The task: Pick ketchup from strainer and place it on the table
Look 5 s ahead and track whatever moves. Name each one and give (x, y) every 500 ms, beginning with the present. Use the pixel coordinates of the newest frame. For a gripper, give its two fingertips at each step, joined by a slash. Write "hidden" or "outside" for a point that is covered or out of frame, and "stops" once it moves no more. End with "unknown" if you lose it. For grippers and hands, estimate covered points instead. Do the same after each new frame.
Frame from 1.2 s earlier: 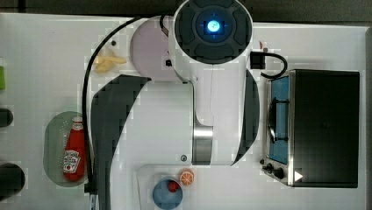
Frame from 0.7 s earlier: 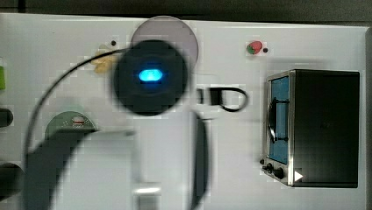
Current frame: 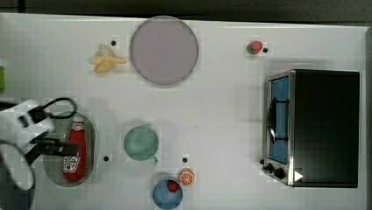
red ketchup bottle: (75, 151) (75, 151) (75, 151) (75, 151) (75, 151) (75, 151) (68, 141) (66, 132) hidden hidden (208, 120)
gripper: (73, 147)/(38, 141) (52, 156)/(19, 156) (73, 151)/(44, 150) (81, 153)/(54, 150) (88, 152)/(66, 149) (84, 152)/(66, 150) (74, 150)/(53, 147) (85, 117)/(62, 111) (187, 97)/(167, 89) (221, 120)/(205, 110) (206, 123)/(190, 116)

